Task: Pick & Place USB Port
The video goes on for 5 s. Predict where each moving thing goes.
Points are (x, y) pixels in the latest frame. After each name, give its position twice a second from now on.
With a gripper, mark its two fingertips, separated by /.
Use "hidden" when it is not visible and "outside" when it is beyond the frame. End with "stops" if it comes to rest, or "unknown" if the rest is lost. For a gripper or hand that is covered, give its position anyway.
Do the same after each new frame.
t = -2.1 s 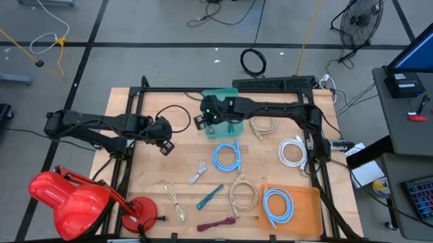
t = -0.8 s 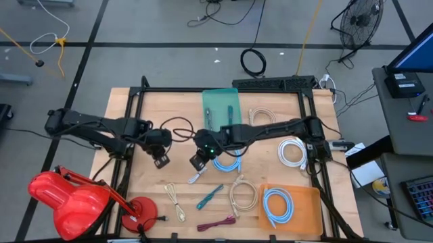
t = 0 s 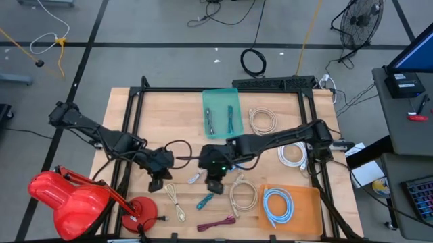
maroon bundled cable: (216, 223) (216, 223) (216, 223) (216, 224) (216, 224) (214, 208) (206, 152) (221, 145) (235, 107) (224, 108) (218, 113)
robot's left gripper: (172, 179)/(171, 179) (172, 178)/(172, 178) (174, 174)/(174, 174) (175, 171)/(175, 171) (174, 167)/(174, 168) (173, 167)/(173, 167) (174, 165)/(174, 165) (176, 163)/(176, 164) (177, 161)/(177, 161) (180, 161)/(180, 161) (177, 164)/(177, 164)
robot's right gripper: (206, 182)/(206, 182) (232, 194)/(232, 194) (231, 219)/(229, 213) (227, 223)/(226, 214) (231, 228)/(230, 220) (227, 208)/(227, 208) (219, 159)/(219, 158) (233, 150)/(233, 150) (241, 113)/(241, 113) (226, 115)/(227, 115) (217, 120)/(218, 120)

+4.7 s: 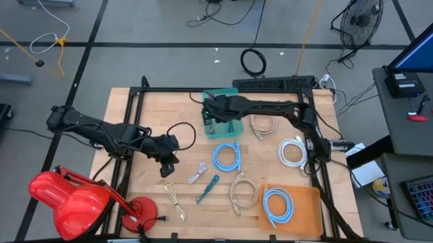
maroon bundled cable: (220, 108) (217, 117) (215, 121) stops
robot's left gripper: (179, 162)/(179, 162) (177, 164)/(177, 164) (176, 163)/(176, 164) (175, 164)/(175, 164) (176, 163)/(176, 164) (176, 163)/(176, 164) (176, 163)/(176, 163) (176, 161)/(176, 162) (183, 162)/(183, 163) (189, 157)/(190, 158) (189, 161)/(190, 161)
robot's right gripper: (220, 116)/(220, 116) (217, 122)/(217, 122) (218, 128)/(219, 128) (217, 130)/(218, 130) (212, 132)/(217, 131) (213, 125)/(218, 123) (211, 114)/(216, 112) (205, 142)/(209, 138) (216, 163)/(218, 157) (225, 168)/(226, 161) (224, 177)/(225, 170)

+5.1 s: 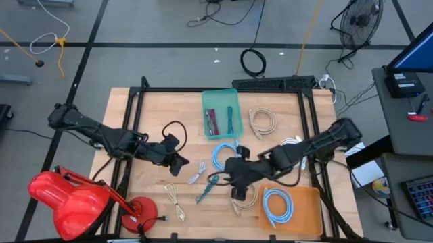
blue coiled cable: (227, 157) (227, 157) (227, 157) (227, 157) (227, 157) (227, 157) (227, 157) (227, 157) (226, 157) (228, 157) (249, 173)
robot's left gripper: (189, 162)/(190, 163) (194, 181)/(194, 182) (206, 184)/(206, 185) (213, 168)/(213, 169) (203, 175)/(203, 176) (187, 169)/(187, 170) (182, 172)/(182, 173) (178, 172)/(178, 173) (172, 169)/(173, 170) stops
robot's right gripper: (224, 179)/(225, 172) (238, 176)/(237, 171) (246, 173)/(244, 167) (249, 160)/(252, 157) (245, 154)/(250, 153) (236, 155)/(241, 154) (240, 156)/(245, 155) (236, 151)/(241, 150) (235, 155)/(240, 154) (239, 154)/(240, 154) (258, 161)/(259, 161)

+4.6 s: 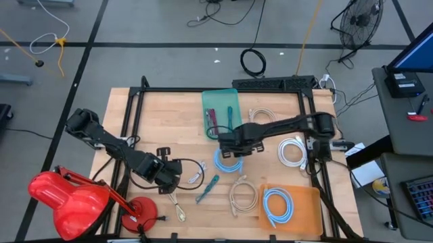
blue coiled cable: (229, 157) (253, 176) (278, 196) (293, 207) (289, 204) (288, 207) (295, 212) (305, 213) (302, 211) (300, 213) (298, 211)
robot's left gripper: (172, 169)/(172, 170) (175, 170)/(175, 171) (174, 171)/(174, 172) (171, 171)/(171, 172) (179, 174)/(179, 175) (181, 171)/(181, 172) (180, 172)/(181, 173) (181, 169)/(182, 170) (183, 168)/(183, 168) (188, 167)/(188, 168) (189, 165)/(189, 166)
robot's right gripper: (240, 154)/(242, 153) (267, 170)/(268, 170) (298, 200)/(300, 199) (307, 206)/(309, 205) (301, 195)/(303, 194) (305, 196)/(306, 196) (309, 205)/(311, 205) (321, 204)/(322, 204) (317, 205)/(319, 204) (317, 207)/(319, 206) (311, 205)/(317, 203)

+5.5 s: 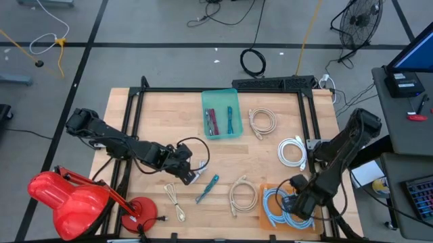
beige coiled cable: (262, 122) (262, 122) (262, 122) (262, 122) (262, 122) (262, 122) (262, 122) (263, 122) (263, 123) (263, 124) (266, 133)
robot's right gripper: (297, 205)/(306, 202) (270, 175)/(276, 174) (267, 137)/(273, 137) (258, 122)/(262, 122) (261, 124)/(265, 124) (273, 114)/(275, 113) (271, 114)/(280, 112) (268, 117)/(279, 116) (270, 121)/(277, 121) (272, 124)/(273, 124) (278, 130)/(279, 130)

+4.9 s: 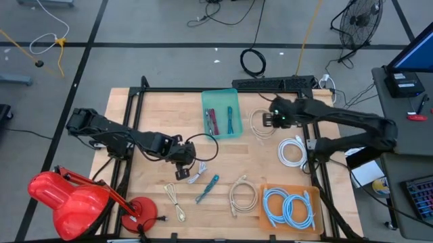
beige coiled cable: (263, 124) (275, 167) (280, 200) (280, 210) (278, 207) (276, 204) (276, 210) stops
robot's left gripper: (189, 160)/(189, 161) (192, 164)/(192, 165) (198, 170)/(198, 170) (198, 172)/(198, 173) (196, 176)/(197, 177) (196, 177)/(197, 177) (197, 175)/(197, 176) (197, 175)/(198, 175) (209, 178)/(209, 178) (215, 184)/(215, 185) (193, 183)/(193, 184)
robot's right gripper: (273, 124)/(274, 124) (291, 162)/(292, 162) (293, 203)/(295, 202) (298, 203)/(299, 203) (295, 201)/(296, 201) (288, 199)/(291, 199) (289, 210)/(293, 209) (287, 209)/(291, 208) (264, 212)/(267, 211) (228, 195)/(230, 193) (219, 166)/(222, 166)

